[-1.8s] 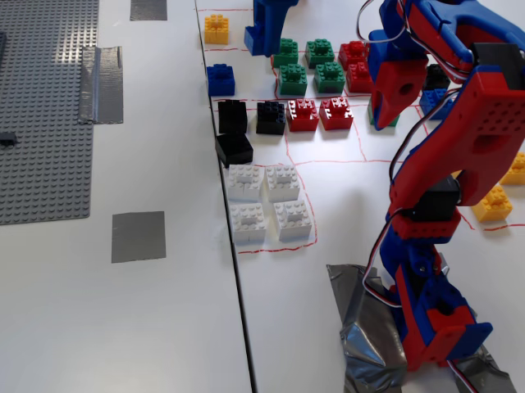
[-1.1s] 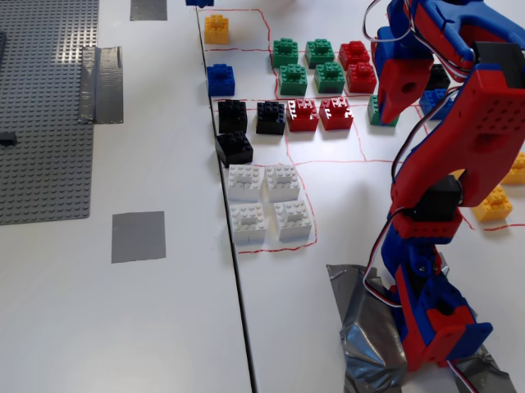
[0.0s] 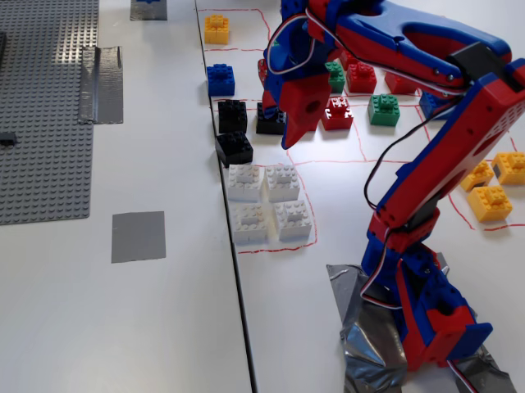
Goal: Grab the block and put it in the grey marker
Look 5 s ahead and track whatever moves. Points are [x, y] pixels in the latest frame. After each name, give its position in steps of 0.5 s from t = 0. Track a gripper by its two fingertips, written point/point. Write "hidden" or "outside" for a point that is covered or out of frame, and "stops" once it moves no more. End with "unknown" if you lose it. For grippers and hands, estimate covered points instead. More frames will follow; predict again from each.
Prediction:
black block: [235, 149] [235, 149] [235, 149] [235, 149] [235, 149] [235, 149] [234, 149] [234, 145] [229, 134] [210, 125] [172, 151]
blue block: [148, 0] [140, 5] stops
right gripper: [285, 149]/[267, 119] [275, 150]/[259, 121] [262, 154]/[245, 126] [247, 161]/[227, 133] [245, 162]/[226, 135] [243, 163]/[225, 137] [241, 162]/[225, 138] [241, 158]/[224, 135] [240, 146]/[218, 123] [224, 137]/[196, 114] [190, 162]/[157, 139]
left gripper: outside outside outside outside outside outside outside [331, 12]/[328, 2] [336, 12]/[332, 2] outside [333, 16]/[314, 0]

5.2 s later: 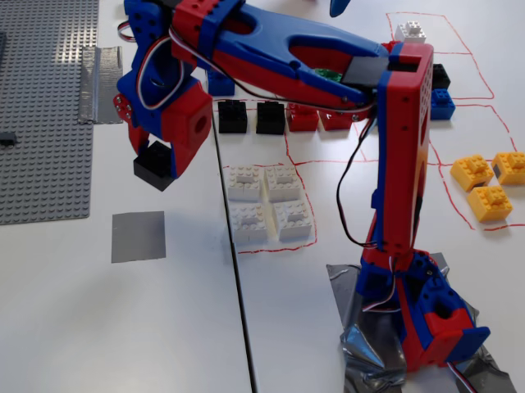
black block: [156, 166] [148, 174] [139, 191] [142, 206] [150, 220] [146, 231] [142, 233] [143, 232] stops
right gripper: [175, 178]/[141, 154] [162, 189]/[138, 161] [154, 206]/[130, 177] [157, 220]/[133, 192] [164, 232]/[140, 206] [162, 243]/[136, 216] [160, 244]/[130, 209] [163, 217]/[133, 185] [165, 191]/[137, 161] [188, 150]/[167, 128] [253, 94]/[245, 83]

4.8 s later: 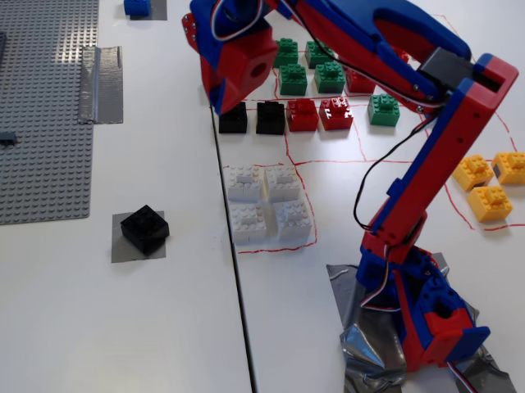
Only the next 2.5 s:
right gripper: [220, 113]/[210, 101] [304, 66]/[299, 56] [368, 59]/[366, 51] [369, 75]/[366, 66] [369, 90]/[366, 82] [369, 106]/[367, 97]

